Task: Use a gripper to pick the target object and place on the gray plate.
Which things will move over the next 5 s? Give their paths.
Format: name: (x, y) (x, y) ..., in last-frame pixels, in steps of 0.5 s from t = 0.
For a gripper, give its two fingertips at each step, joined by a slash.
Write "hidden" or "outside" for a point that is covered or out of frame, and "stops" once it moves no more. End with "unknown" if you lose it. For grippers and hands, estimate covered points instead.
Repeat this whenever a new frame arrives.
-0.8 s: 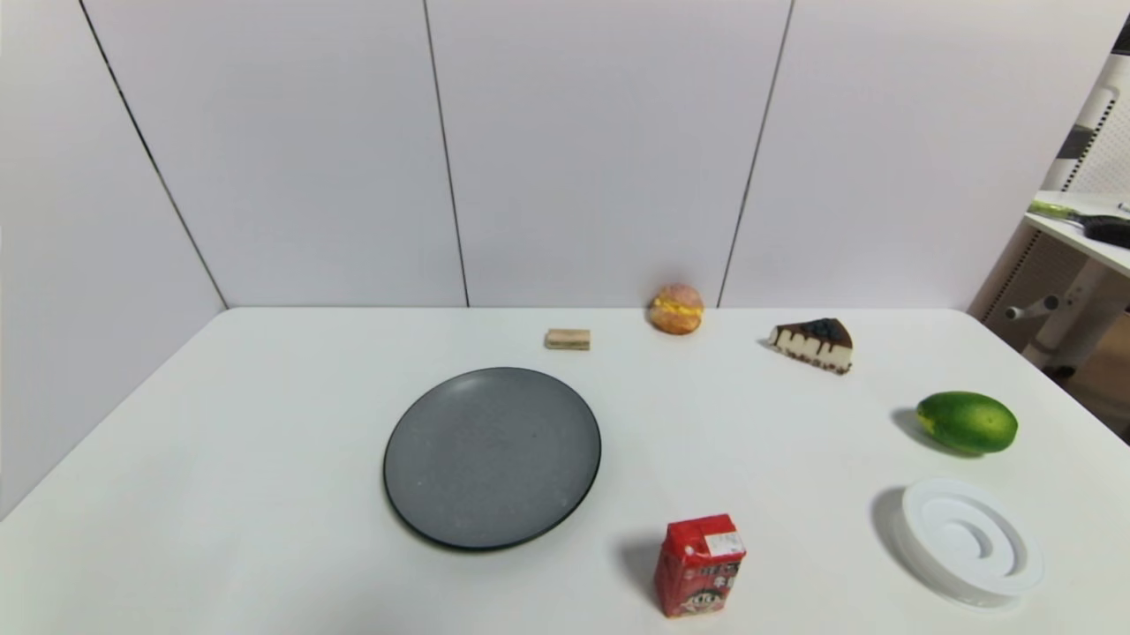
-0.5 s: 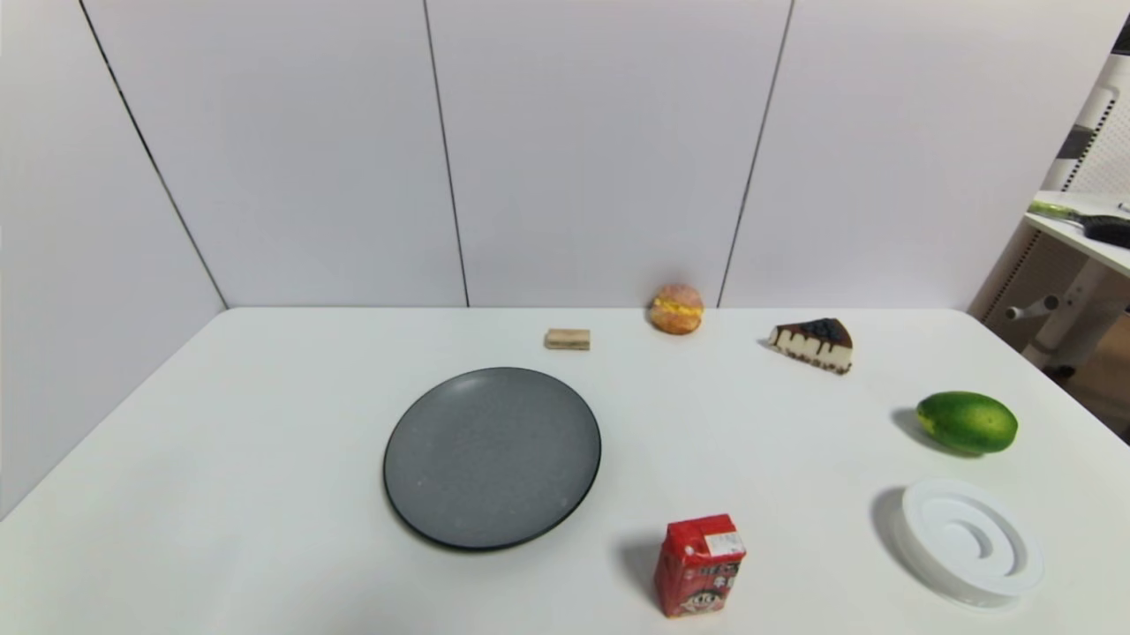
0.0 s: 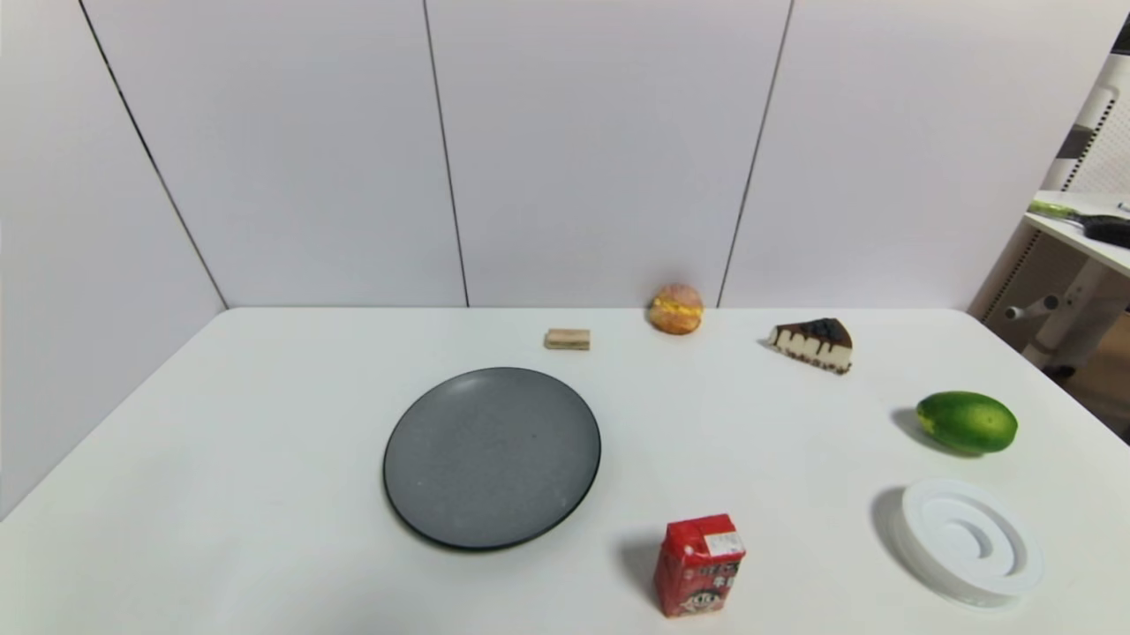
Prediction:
chocolate-topped cheesecake slice: (814, 344) (814, 344) (814, 344) (814, 344) (814, 344) (814, 344) (814, 344) (814, 344) (814, 344) (813, 339) (792, 322)
robot's right gripper: outside outside (931, 226)/(1034, 218) (824, 299)/(864, 262) (831, 322)/(845, 269) (813, 323)/(826, 274) (804, 338)/(815, 294) (797, 349)/(808, 305) (797, 356)/(808, 313) (801, 344)/(807, 325) (786, 313)/(789, 291)

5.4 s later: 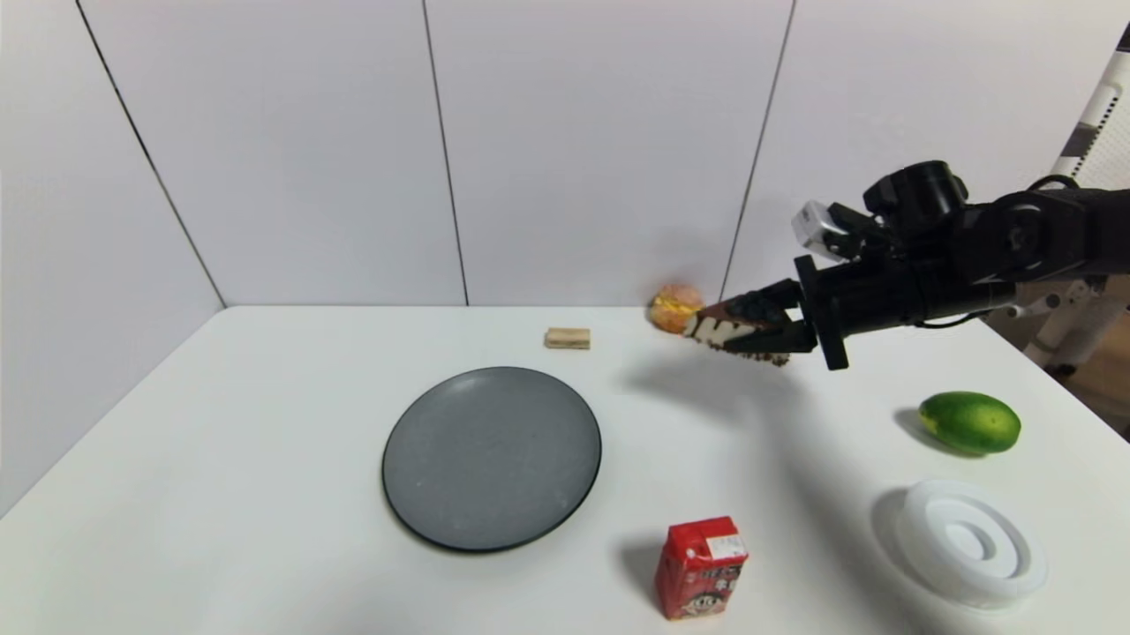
chocolate-topped cheesecake slice: (742, 330) (637, 395) (567, 388) (538, 407) (516, 430) (542, 439) stops
robot's right gripper: (724, 336)/(721, 307) (620, 409)/(610, 370) (551, 402)/(544, 365) (512, 425)/(506, 389) (504, 450)/(494, 395) (510, 464)/(498, 393) (653, 371)/(637, 299) (1006, 409)/(987, 319) outside outside outside

